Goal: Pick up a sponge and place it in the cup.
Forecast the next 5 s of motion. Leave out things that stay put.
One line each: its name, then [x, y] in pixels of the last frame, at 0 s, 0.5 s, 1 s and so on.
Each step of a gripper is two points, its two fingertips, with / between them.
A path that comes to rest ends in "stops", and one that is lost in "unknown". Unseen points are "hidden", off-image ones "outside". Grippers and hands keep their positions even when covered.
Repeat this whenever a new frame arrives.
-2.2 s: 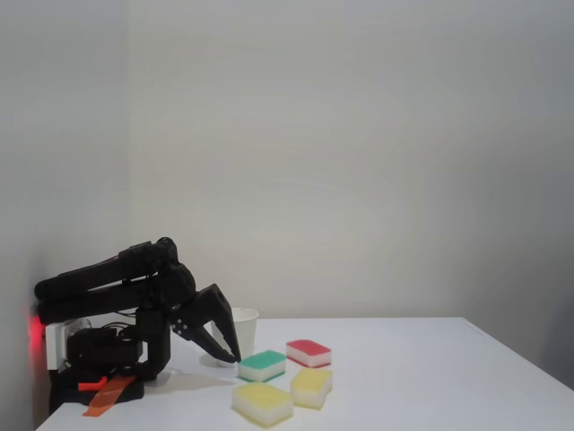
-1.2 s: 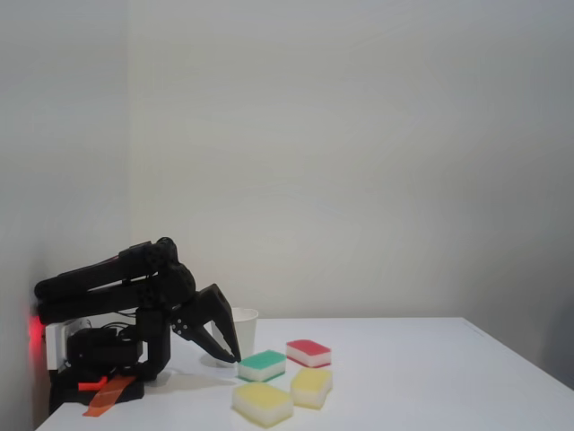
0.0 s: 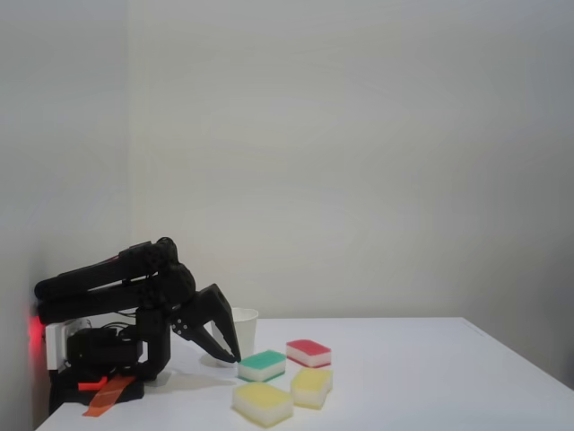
yellow and white sponge: [263, 404] [263, 404] [263, 404] [263, 404] [263, 404] [263, 404] [263, 404] [263, 404] [265, 405] [273, 410] [276, 423]
black robot gripper: [233, 361]/[239, 360] [232, 363]/[239, 363] [228, 358]/[242, 358] [222, 349]/[249, 350] [216, 340]/[255, 341] [221, 356]/[272, 361] [227, 375]/[289, 383] [230, 379]/[294, 387] [234, 392]/[297, 395] [247, 405]/[297, 402] [287, 407]/[295, 411]

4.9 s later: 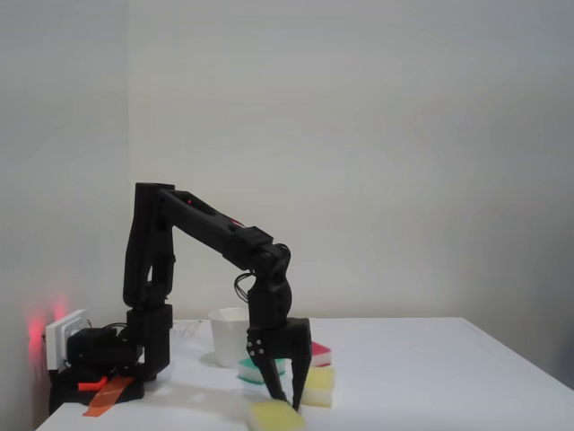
yellow and white sponge: [317, 386] [317, 386] [317, 386] [317, 386] [317, 386] [317, 386] [320, 380] [327, 364] [334, 292] [270, 290] [264, 287]
black robot gripper: [286, 407]/[295, 410] [281, 390]/[288, 394] [282, 365]/[288, 367] [297, 367]/[309, 370] [296, 377]/[324, 378] [295, 386]/[340, 386] [300, 385]/[345, 383] [315, 367]/[335, 365] [321, 300]/[337, 291] [260, 297]/[275, 290] [257, 295]/[269, 287]

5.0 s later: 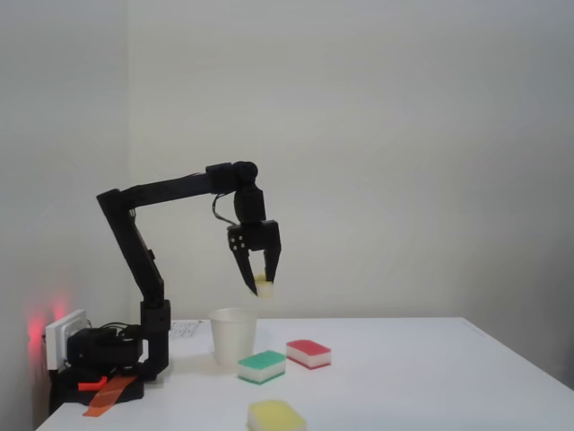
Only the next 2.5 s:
yellow and white sponge: [264, 287] [245, 297] [239, 311] [235, 326] hidden hidden
black robot gripper: [257, 295]/[269, 287] [239, 303]/[251, 294] [223, 308]/[250, 300] [209, 302]/[252, 296] [227, 295]/[246, 294] [229, 327]/[234, 329]

